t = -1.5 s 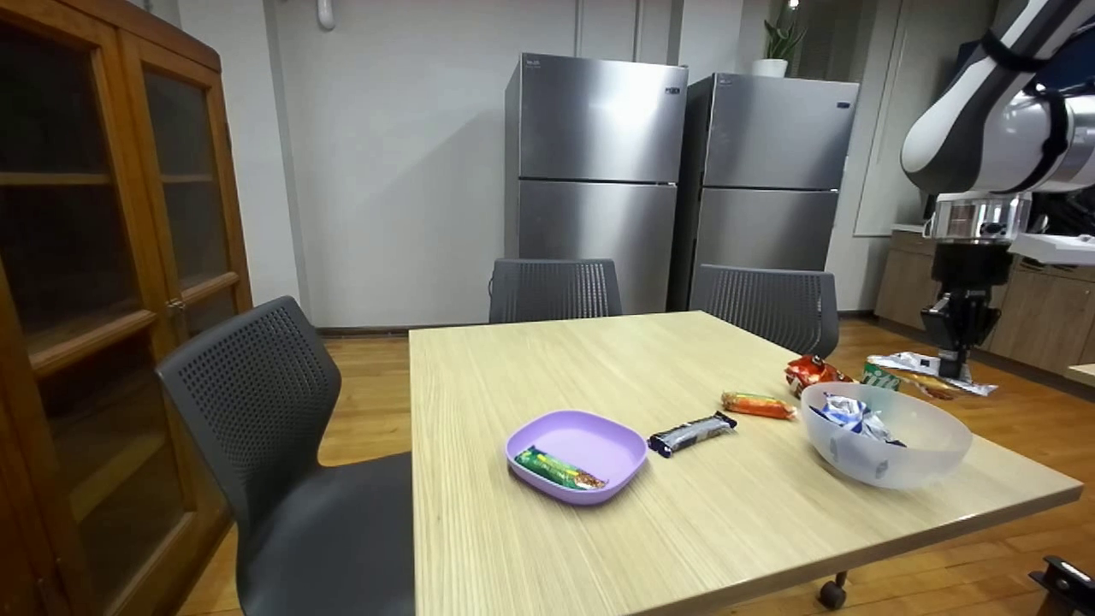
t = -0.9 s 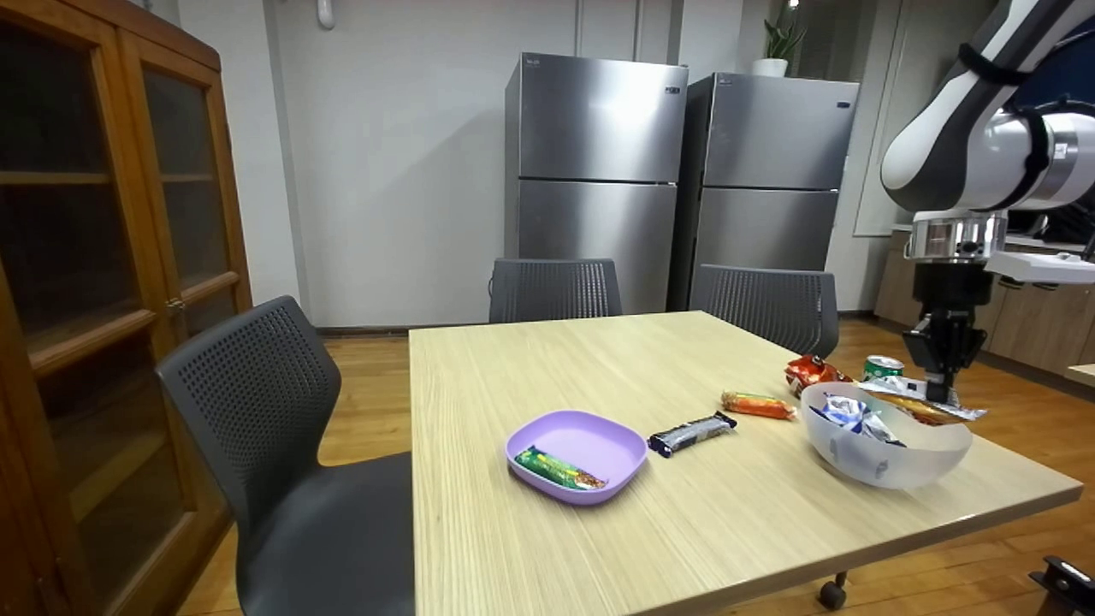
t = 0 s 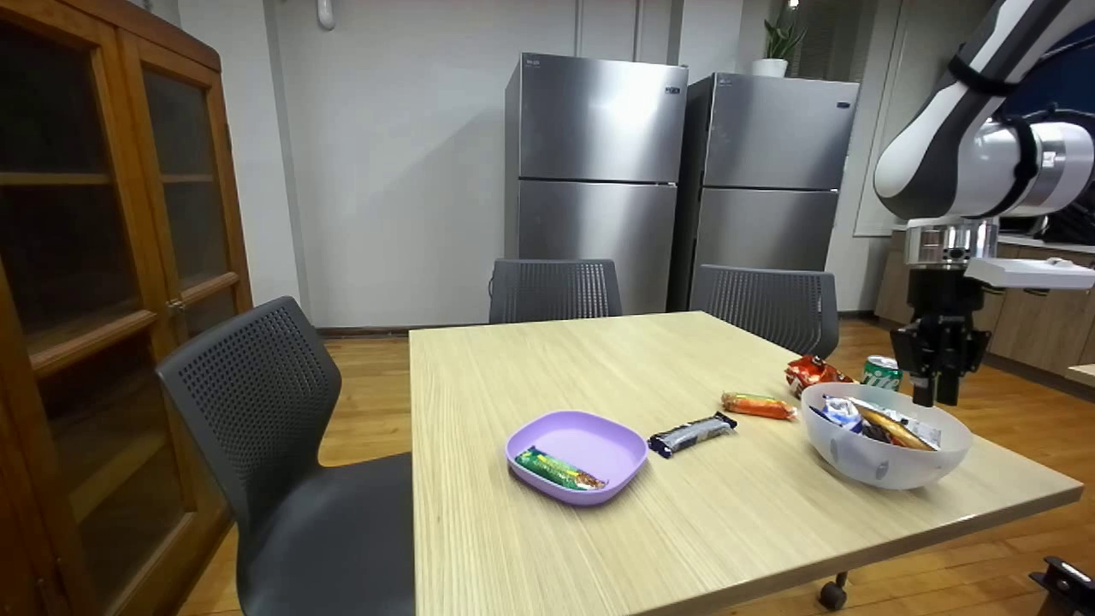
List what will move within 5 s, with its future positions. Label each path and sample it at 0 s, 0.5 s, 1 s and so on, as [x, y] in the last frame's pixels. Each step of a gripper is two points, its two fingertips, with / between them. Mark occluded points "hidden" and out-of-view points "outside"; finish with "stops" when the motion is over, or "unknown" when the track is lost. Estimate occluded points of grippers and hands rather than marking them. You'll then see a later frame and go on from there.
gripper: [945, 404]/[926, 406] [953, 386]/[905, 389] [931, 361]/[875, 363] [895, 346]/[838, 346] [870, 346]/[816, 347] [869, 346]/[816, 348] [865, 350]/[812, 352] [852, 355]/[801, 355] [847, 363]/[797, 363] [843, 366]/[800, 366] [833, 371]/[817, 371]

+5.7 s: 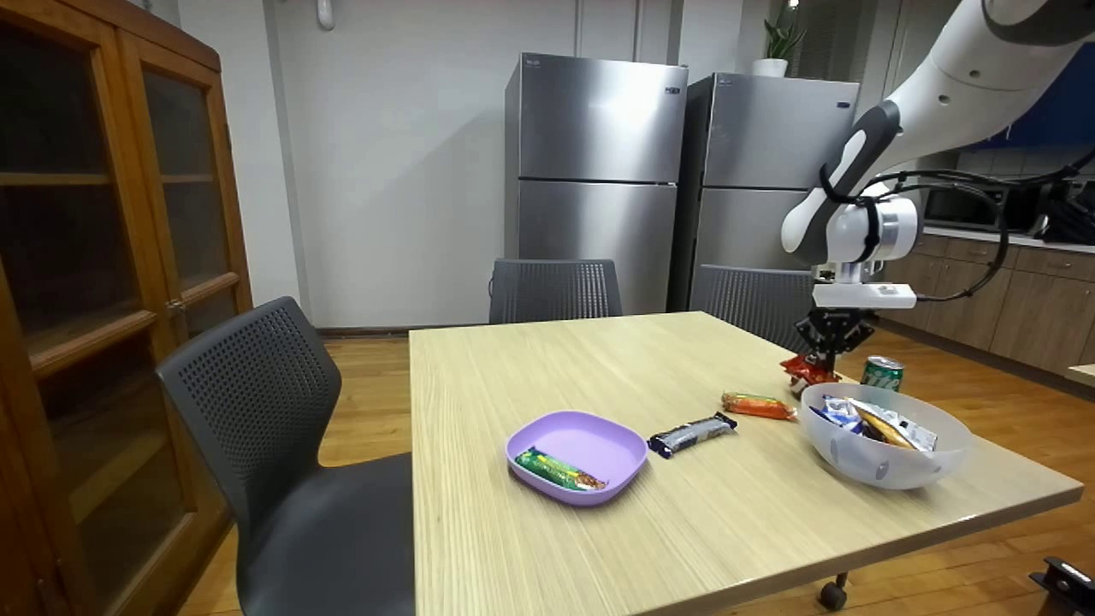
red chip bag: [813, 378] [815, 361] [823, 345] [861, 338] [900, 332] [900, 362] [903, 387] [907, 399] stops
gripper: [829, 370]/[828, 370] [827, 352]/[826, 353] [839, 325]/[839, 325] [887, 296]/[886, 296] [913, 311]/[912, 311] [905, 347]/[904, 347] [909, 364]/[908, 364] [919, 361]/[905, 369] [912, 331]/[888, 343] [876, 319]/[852, 331] [830, 321]/[808, 334]

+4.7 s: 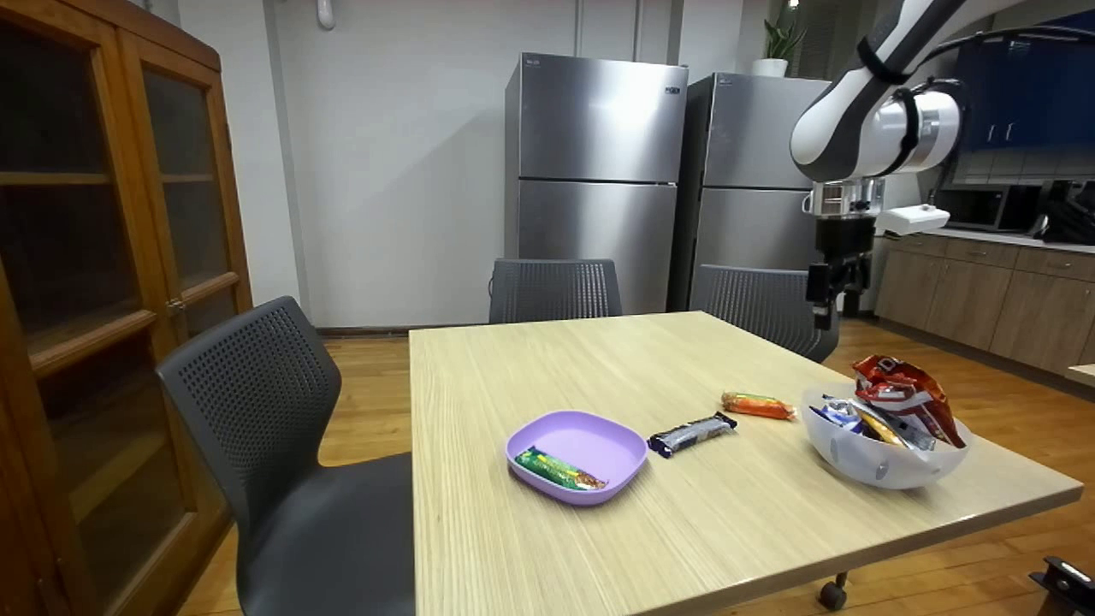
gripper: [849, 318]/[826, 330] [830, 321]/[808, 333] [831, 323]/[807, 335] [832, 327]/[798, 334] [834, 328]/[793, 333] [795, 339]/[752, 344] [801, 340]/[758, 344] [801, 344]/[756, 349] [775, 367]/[724, 370] [757, 397]/[701, 397] [740, 418]/[684, 411]

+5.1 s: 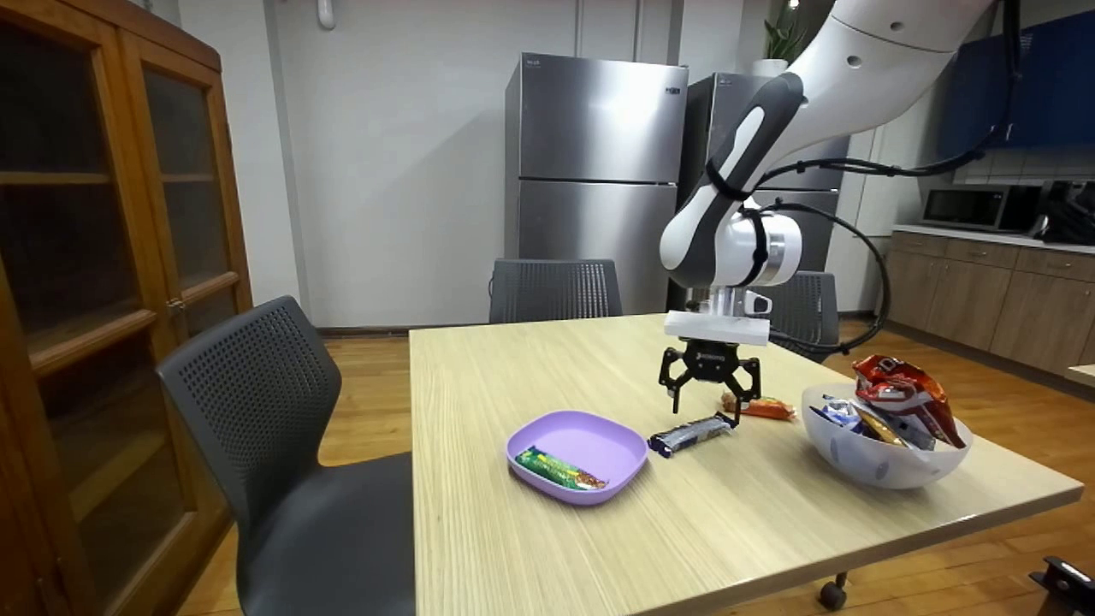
black and silver snack bar: [691, 433] [691, 433] [692, 433] [699, 432] [709, 406] [698, 379] [666, 381] [642, 391] [618, 401] [600, 410] [592, 418]
gripper: [735, 422]/[679, 413] [725, 434]/[670, 424] [711, 437]/[681, 431] [707, 433]/[694, 431] [717, 405]/[703, 404] [699, 372]/[686, 372] [657, 376]/[645, 379] [629, 389]/[621, 394] [606, 404]/[599, 410] [592, 411]/[587, 418] [582, 418]/[576, 425]

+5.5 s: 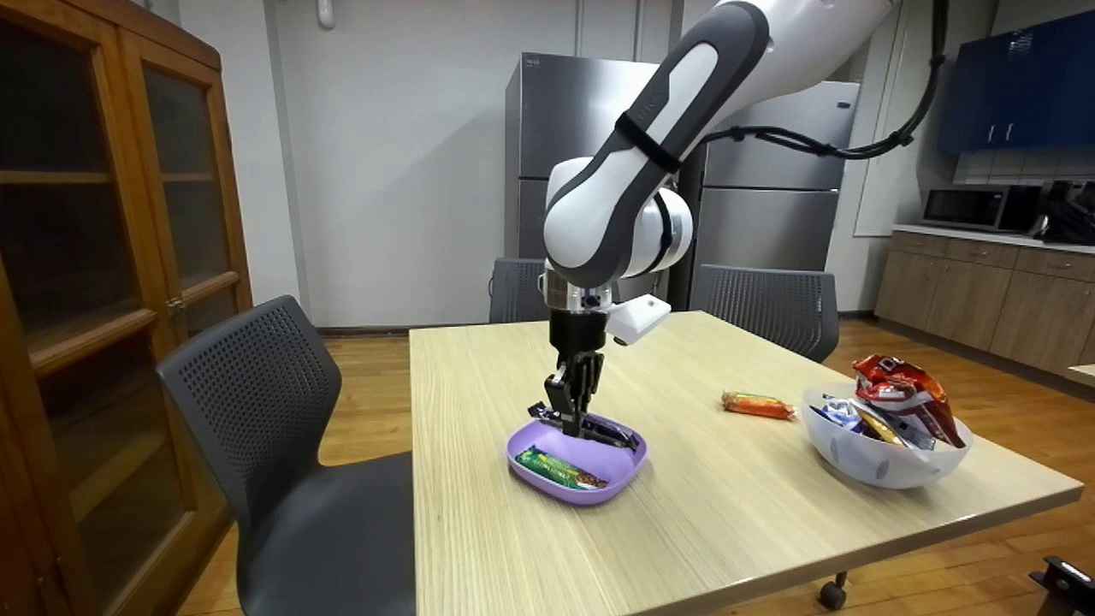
black and silver snack bar: [583, 426] [581, 436] [578, 447] stops
gripper: [577, 427]/[572, 434] [571, 444]/[565, 451] [570, 441]/[562, 450] [574, 409]/[553, 431] [605, 367]/[580, 391] [658, 345]/[633, 366] [676, 343]/[650, 363] [676, 343]/[650, 363] [675, 342]/[649, 362] [688, 326]/[670, 350] [730, 341]/[719, 366]

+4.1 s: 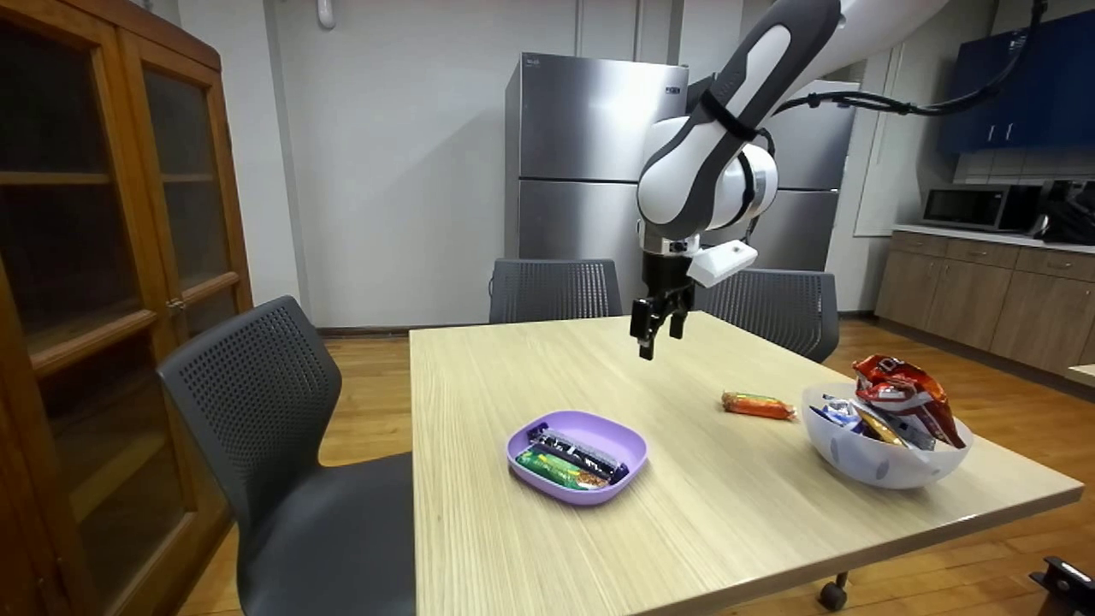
orange snack bar: [758, 406] [758, 406] [758, 406] [758, 406] [758, 406] [758, 406] [757, 403] [752, 393] [738, 369] [711, 349] [679, 351]
gripper: [673, 338]/[648, 358] [700, 328]/[684, 352] [737, 346]/[728, 371] [742, 367]/[741, 387] [751, 374]/[754, 393] [752, 390]/[755, 410] [750, 396]/[752, 410] [744, 391]/[745, 400] [732, 363]/[731, 372] [705, 344]/[703, 353] [677, 344]/[672, 351]

